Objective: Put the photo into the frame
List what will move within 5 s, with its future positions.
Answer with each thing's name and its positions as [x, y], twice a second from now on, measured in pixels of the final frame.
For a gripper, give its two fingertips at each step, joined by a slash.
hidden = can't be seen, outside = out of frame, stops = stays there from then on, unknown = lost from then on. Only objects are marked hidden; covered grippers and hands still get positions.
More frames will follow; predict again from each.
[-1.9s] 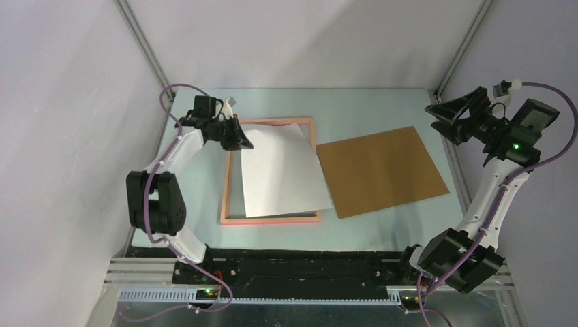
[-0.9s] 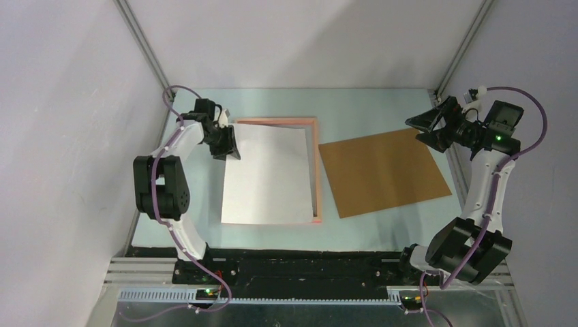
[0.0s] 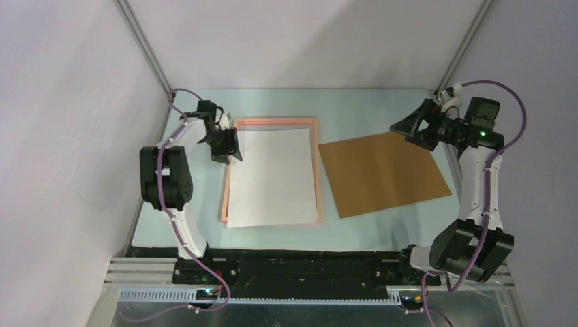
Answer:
robot's left gripper: [229, 163]/[241, 160] [229, 169]/[242, 167] [226, 151]/[241, 149] [230, 148]/[243, 147] [227, 151]/[238, 149] [231, 149]/[233, 149] [230, 149]/[230, 149] [231, 148]/[235, 147] [218, 149]/[231, 146] [208, 149]/[222, 148] [206, 147]/[220, 146]
robot's right gripper: [391, 127]/[405, 137] [342, 161]/[358, 152] [316, 186]/[326, 168] [314, 189]/[322, 172] [315, 188]/[324, 171] [316, 187]/[325, 171] [316, 187]/[325, 171] [316, 187]/[325, 171] [302, 183]/[311, 165] [283, 171]/[292, 153] [284, 169]/[294, 151]

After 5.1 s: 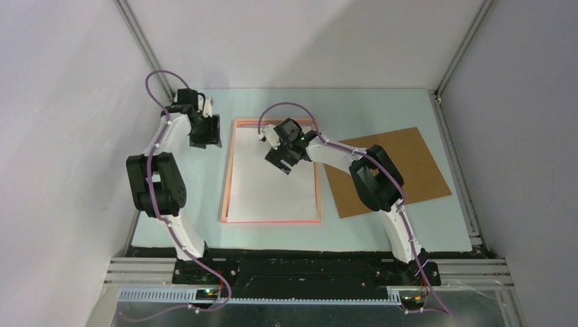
robot's left gripper: [206, 147]/[220, 146] [206, 147]/[220, 146] [206, 146]/[220, 145] [206, 145]/[220, 144] [206, 146]/[220, 145] [206, 146]/[220, 145] [206, 146]/[220, 145] [205, 144]/[220, 143] [206, 136]/[224, 135] [210, 137]/[232, 137] [216, 140]/[239, 143]
robot's right gripper: [285, 168]/[296, 150] [288, 165]/[301, 148] [288, 162]/[300, 145] [287, 158]/[299, 142] [288, 158]/[300, 141] [287, 157]/[301, 141] [287, 157]/[300, 141] [286, 155]/[301, 139] [296, 140]/[315, 124] [327, 164]/[345, 149] [328, 174]/[344, 160]

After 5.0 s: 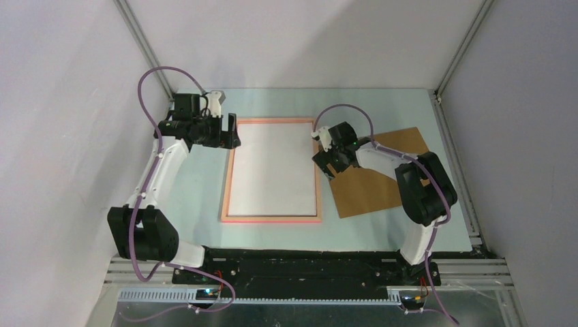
robot's left gripper: [216, 140]/[239, 143] [216, 138]/[239, 141] [241, 138]/[263, 142] [302, 146]/[321, 149] [328, 139]/[347, 143] [326, 140]/[345, 142] [328, 143]/[346, 144] [327, 155]/[343, 156] [322, 176]/[337, 179] [320, 179]/[335, 182] [331, 191]/[346, 194]
robot's right gripper: [327, 175]/[343, 160] [317, 173]/[333, 158] [325, 164]/[343, 150] [388, 147]/[412, 144] [405, 179]/[430, 178] [411, 202]/[435, 200] [410, 206]/[433, 204] [413, 208]/[436, 208] [414, 196]/[437, 198] [403, 168]/[424, 169] [394, 151]/[414, 154]

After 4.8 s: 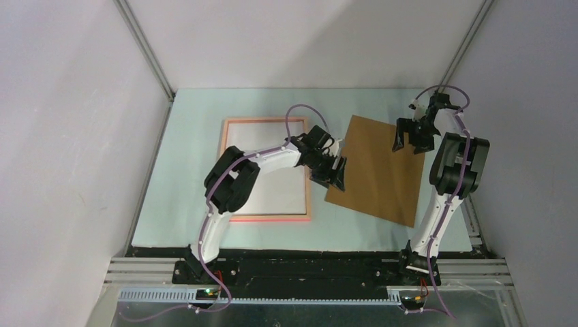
brown backing board: [379, 169] [382, 170] [382, 170] [382, 170] [378, 173] [376, 169] [371, 162] [365, 157] [357, 154] [350, 154] [338, 155]
robot's left gripper: [329, 187]/[344, 190] [324, 187]/[341, 191] [332, 166]/[350, 168] [339, 166]/[356, 167] [335, 174]/[351, 174] [331, 178]/[347, 179] [337, 178]/[351, 180] [341, 178]/[355, 180] [334, 150]/[348, 150] [332, 124]/[347, 119] [331, 120]/[347, 112]
robot's right gripper: [394, 150]/[414, 153] [410, 154]/[431, 160] [415, 161]/[437, 167] [409, 163]/[428, 170] [404, 158]/[418, 168] [406, 145]/[417, 154] [392, 139]/[396, 147] [376, 131]/[379, 135] [363, 131]/[366, 134] [353, 135]/[357, 137] [341, 142]/[344, 143]

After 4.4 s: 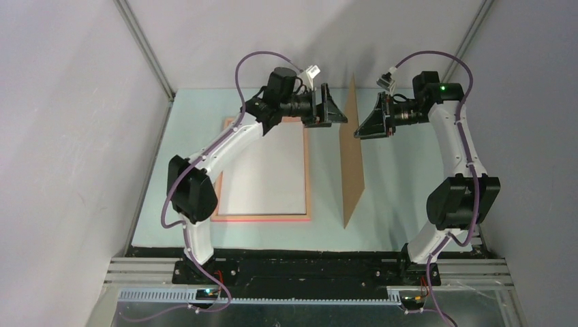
brown backing board: [351, 154] [339, 155] [327, 157] [319, 158] [314, 159] [305, 158] [293, 147] [266, 144] [255, 151] stops
robot's left gripper: [332, 124]/[347, 120] [331, 120]/[347, 112] [320, 130]/[334, 125] [304, 135]/[313, 134] [304, 138]/[304, 138] [293, 138]/[293, 138] [278, 130]/[278, 130] [237, 127]/[237, 127] [229, 138]/[229, 138] stops
robot's right gripper: [354, 135]/[357, 137] [341, 142]/[344, 143] [350, 144]/[355, 147] [361, 146]/[366, 151] [362, 149]/[366, 154] [362, 151]/[366, 157] [360, 151]/[365, 155] [350, 149]/[358, 151] [341, 152]/[351, 152] stops

